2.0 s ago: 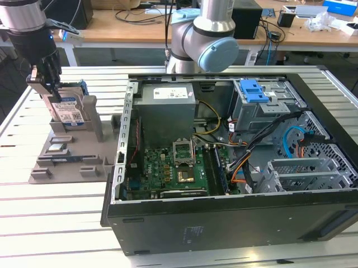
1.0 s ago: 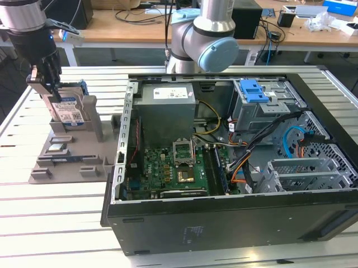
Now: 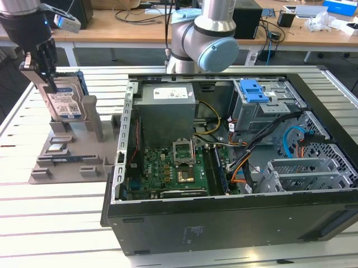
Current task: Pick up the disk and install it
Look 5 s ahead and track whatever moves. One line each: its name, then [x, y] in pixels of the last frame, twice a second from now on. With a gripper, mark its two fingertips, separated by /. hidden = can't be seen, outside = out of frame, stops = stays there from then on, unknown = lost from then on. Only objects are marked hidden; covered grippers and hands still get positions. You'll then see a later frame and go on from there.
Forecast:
hard disk in blue caddy: [64, 96] [62, 91] [60, 86] [59, 82] [57, 76] [55, 71] [52, 62] [48, 53] [45, 44] [42, 36] [38, 28]
gripper: [55, 86]/[52, 93] [52, 80]/[49, 87] [50, 74]/[46, 81] [47, 69]/[43, 75] [44, 61]/[40, 68] [41, 56]/[37, 62] [39, 50]/[35, 56] [36, 42]/[31, 49] [32, 34]/[27, 40] [24, 17]/[19, 23] [19, 5]/[13, 10]

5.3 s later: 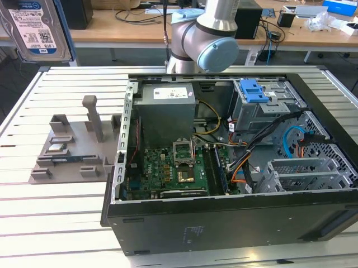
hard disk in blue caddy: [36, 23] [38, 23] [42, 23] [50, 23] [61, 23] [75, 23] [92, 23] [109, 23] [125, 23] [141, 23] [155, 23]
gripper: [18, 3]/[12, 9] [18, 3]/[12, 9] [24, 4]/[18, 9] [34, 4]/[29, 9] [45, 4]/[40, 9] [58, 4]/[54, 10] [76, 5]/[73, 10] [92, 5]/[89, 10] [114, 5]/[112, 11] [129, 6]/[128, 11] [145, 6]/[144, 11]

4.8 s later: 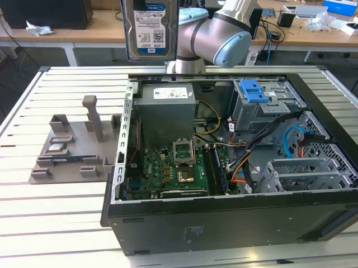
hard disk in blue caddy: [150, 23] [161, 23] [170, 23] [174, 23] [177, 24] [181, 24] [182, 26] [183, 28] [183, 29] [183, 31] [184, 32]
gripper: [138, 6]/[137, 11] [152, 6]/[152, 11] [163, 6]/[163, 11] [170, 6]/[171, 11] [170, 6]/[171, 11] [170, 7]/[171, 12] [170, 9]/[171, 14] [170, 10]/[171, 16] [171, 11]/[171, 17] stops

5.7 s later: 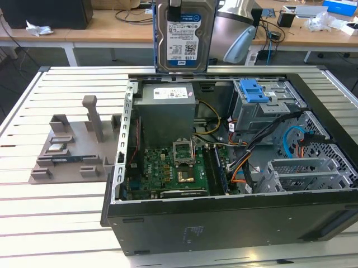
hard disk in blue caddy: [185, 34] [185, 36] [186, 38] [186, 41] [187, 43] [187, 46] [188, 50] [189, 54] [189, 58] [191, 63] [194, 68]
gripper: [171, 16]/[172, 22] [171, 19]/[172, 25] [172, 20]/[173, 27] [172, 23]/[173, 29] [172, 24]/[173, 31] [172, 26]/[174, 33] [173, 29]/[174, 36] [173, 34]/[175, 42] [174, 39]/[175, 47] [175, 44]/[176, 53] [175, 49]/[177, 59]

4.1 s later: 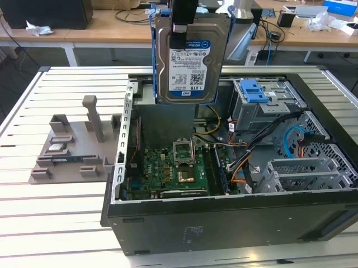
hard disk in blue caddy: [190, 59] [191, 64] [196, 69] [211, 72] [233, 73] [238, 76] [243, 82] [250, 91] [258, 97] [267, 101] [276, 106]
gripper: [174, 40]/[175, 49] [175, 44]/[176, 54] [176, 50]/[177, 60] [192, 53]/[195, 63] [215, 53]/[219, 63] [222, 56]/[226, 67] [225, 62]/[230, 73] [231, 71]/[236, 83] [236, 77]/[241, 90] [242, 83]/[249, 96] [255, 85]/[262, 98]

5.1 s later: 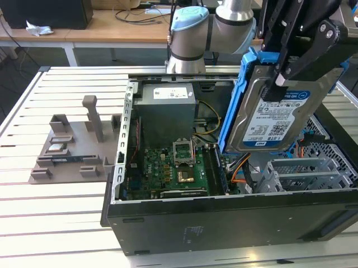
hard disk in blue caddy: [278, 107] [283, 109] [288, 111] [295, 113] [300, 115] [305, 118] [309, 122] [312, 127] [316, 133] [321, 140] [326, 147]
gripper: [257, 85]/[264, 99] [262, 86]/[270, 100] [269, 88]/[277, 103] [274, 91]/[283, 105] [279, 93]/[288, 107] [284, 94]/[293, 109] [289, 99]/[299, 114] [292, 104]/[303, 120] [296, 109]/[307, 127] [299, 114]/[310, 132] [306, 125]/[318, 145]

